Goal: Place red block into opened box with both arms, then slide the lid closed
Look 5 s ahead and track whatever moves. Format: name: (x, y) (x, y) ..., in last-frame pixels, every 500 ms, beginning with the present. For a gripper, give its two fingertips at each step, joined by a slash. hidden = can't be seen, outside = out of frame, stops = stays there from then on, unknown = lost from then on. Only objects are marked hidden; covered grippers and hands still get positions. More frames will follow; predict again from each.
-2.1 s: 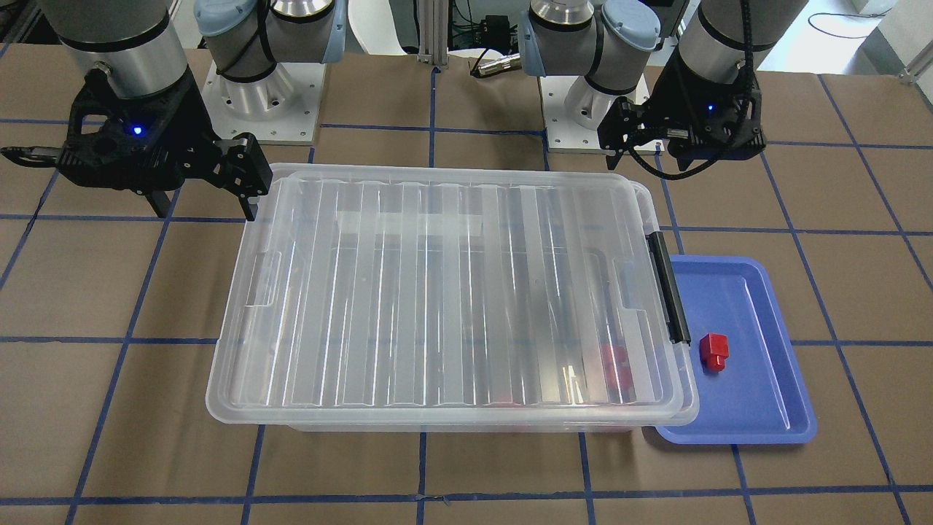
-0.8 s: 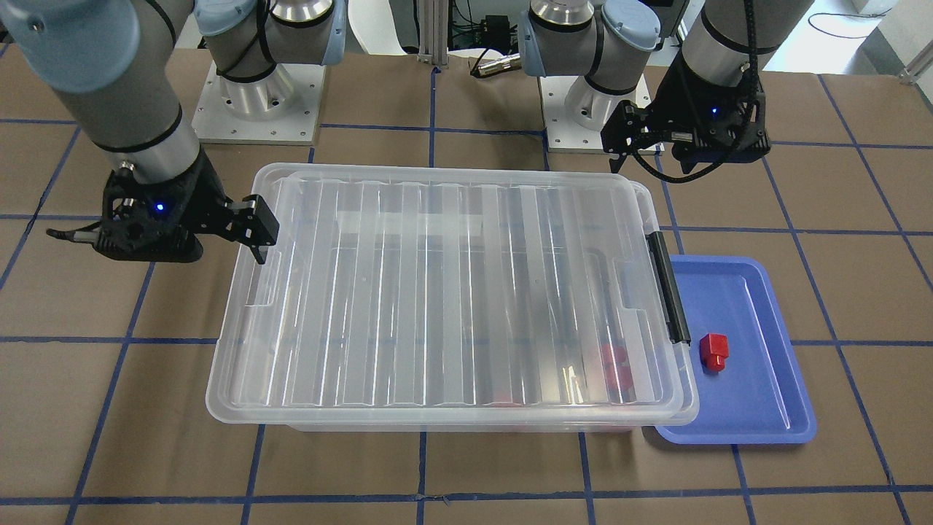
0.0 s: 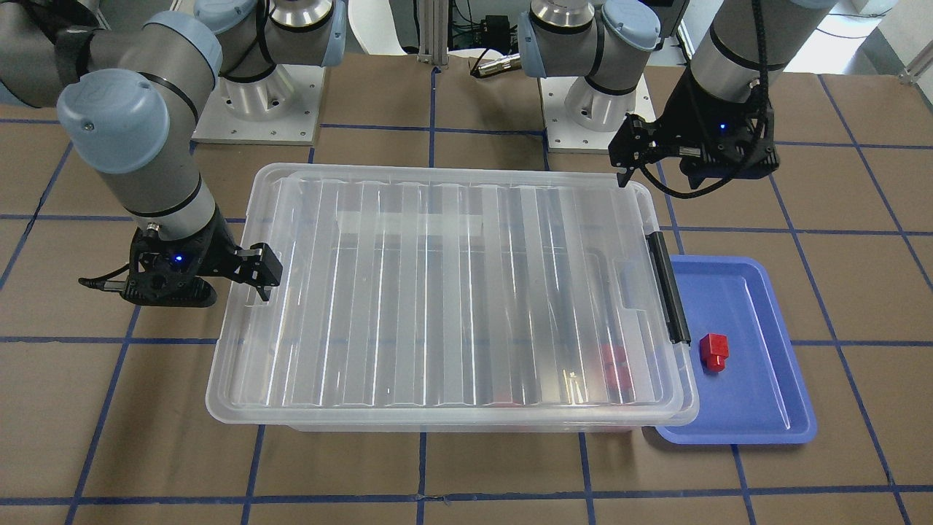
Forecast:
clear plastic lid: (452, 292) (427, 292) (402, 293) (391, 292) (379, 290) (365, 289) (349, 287) (331, 286) (313, 285) (297, 284) (297, 284)
red block: (713, 351) (713, 351) (713, 351) (713, 351) (713, 351) (713, 351) (714, 351) (719, 351) (724, 351) (731, 347) (748, 316)
robot's left gripper: (704, 190)/(639, 188) (784, 220)/(723, 216) (805, 266)/(749, 263) (800, 319)/(746, 316) (776, 334)/(725, 331) (761, 341)/(712, 337) (749, 345)/(700, 340) (740, 349)/(695, 344) (722, 349)/(701, 346) (733, 346)/(715, 344) (759, 318)/(739, 315)
robot's right gripper: (263, 296)/(199, 294) (233, 303)/(169, 301) (199, 305)/(134, 303) (189, 305)/(123, 302) (171, 304)/(105, 299) (154, 301)/(87, 298) (137, 298)/(67, 297) (113, 292)/(43, 293) (87, 284)/(15, 287) (81, 282)/(9, 285) (57, 258)/outside

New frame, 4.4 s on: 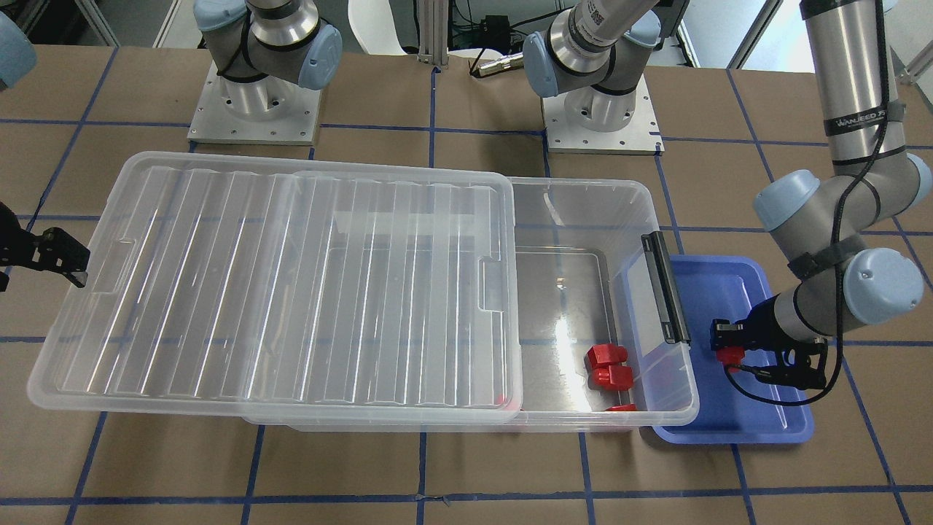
red block: (729, 351) (746, 320) (763, 289) (743, 278) (689, 285) (634, 293) (606, 301) (588, 310) (577, 317) (568, 321) (564, 322)
robot's left gripper: (731, 347)/(712, 345) (754, 324)/(733, 322) (781, 278)/(758, 275) (727, 262)/(702, 258) (662, 269)/(638, 266) (631, 286)/(609, 283) (606, 295)/(584, 292) (594, 306)/(574, 302) (582, 312)/(563, 309) (575, 317)/(557, 314) (577, 318)/(552, 315)
robot's right gripper: (81, 282)/(9, 285) (65, 268)/outside (17, 185)/outside (63, 168)/outside (190, 189)/(109, 179) (212, 199)/(132, 188) (217, 195)/(137, 185) (201, 164)/(116, 153) (183, 144)/(90, 133) (200, 218)/(112, 213) (219, 162)/(137, 157)

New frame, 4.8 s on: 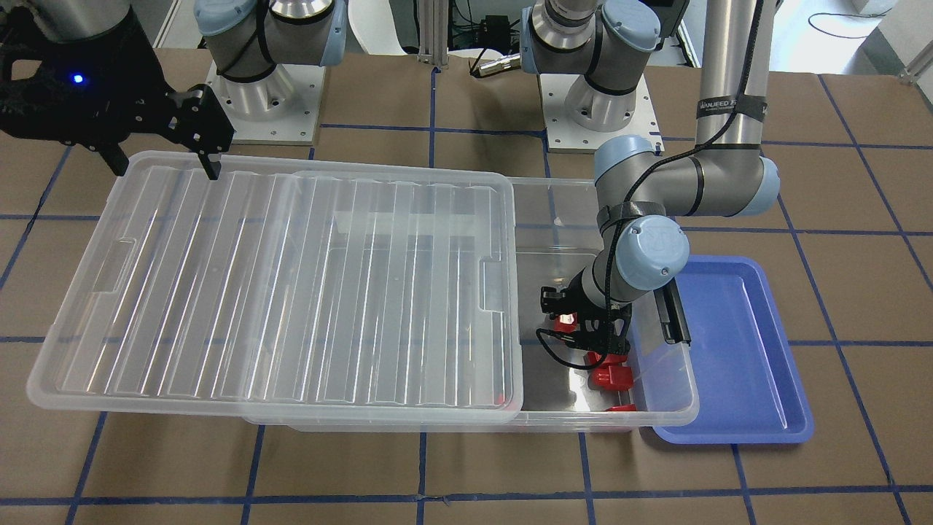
clear plastic lid: (297, 284) (297, 284) (297, 284) (297, 284) (297, 284) (297, 284) (297, 284) (297, 284) (308, 285) (329, 285) (350, 286)
robot's left gripper: (576, 318)/(554, 315) (592, 317)/(547, 313) (618, 303)/(563, 298) (659, 254)/(595, 249) (673, 199)/(605, 194) (666, 181)/(599, 175) stops
robot's right gripper: (213, 176)/(128, 172) (228, 159)/(150, 155) (228, 162)/(150, 157) (233, 166)/(157, 162) (231, 167)/(154, 162) (198, 194)/(118, 192) (72, 218)/outside (60, 249)/outside (77, 260)/(6, 265) (105, 267)/(36, 269) (165, 275)/(96, 276)

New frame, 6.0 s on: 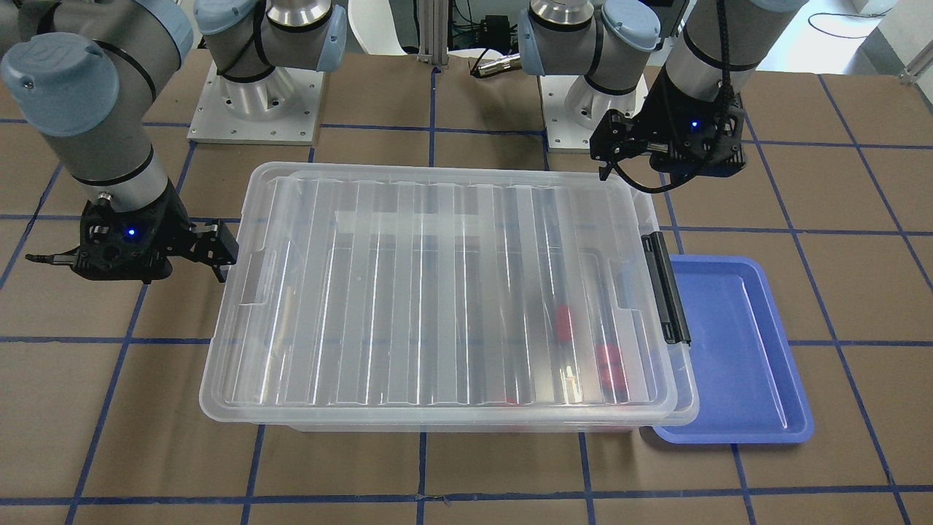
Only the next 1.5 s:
robot's right gripper: (221, 277)/(152, 278) (207, 227)/(131, 227) (230, 182)/(153, 179) (231, 182)/(153, 179)

